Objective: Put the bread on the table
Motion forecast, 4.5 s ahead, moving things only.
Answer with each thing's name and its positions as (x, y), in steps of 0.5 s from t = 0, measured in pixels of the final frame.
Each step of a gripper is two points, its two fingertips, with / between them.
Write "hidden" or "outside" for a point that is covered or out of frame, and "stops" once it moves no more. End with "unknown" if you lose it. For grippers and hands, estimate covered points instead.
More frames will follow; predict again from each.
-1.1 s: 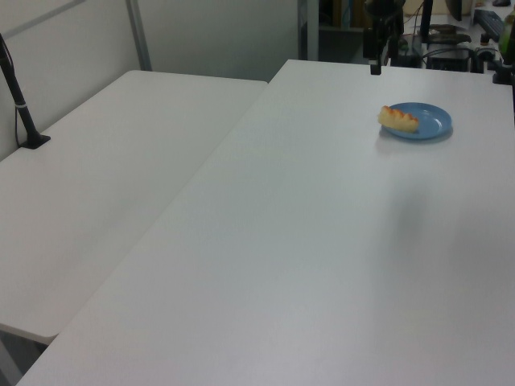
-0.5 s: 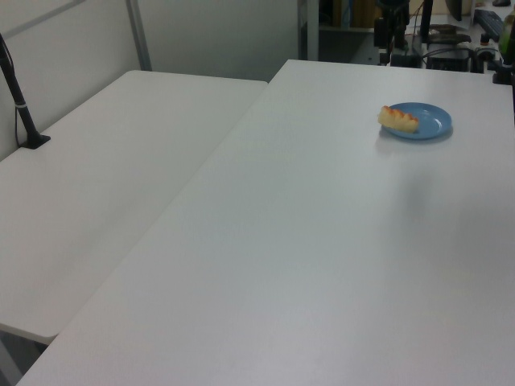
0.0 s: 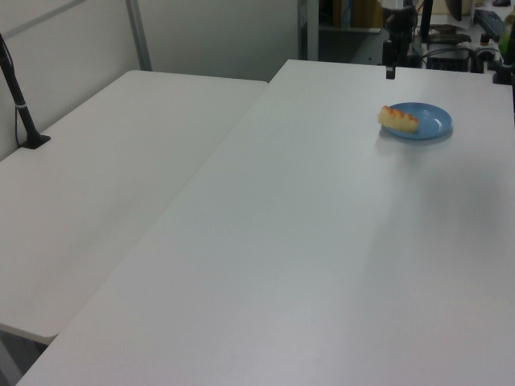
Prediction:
yellow bread with orange crust: (398, 120) (398, 120) (398, 120) (399, 115) (400, 112) (410, 131) (420, 149) (425, 162) stops
gripper: (402, 65)/(391, 80) (405, 95)/(397, 112) (406, 109)/(401, 122) (405, 116)/(404, 118) (400, 106)/(399, 107) (416, 129)/(416, 130) (421, 148)/(423, 151) (404, 124)/(404, 142) (399, 61)/(387, 75) unknown

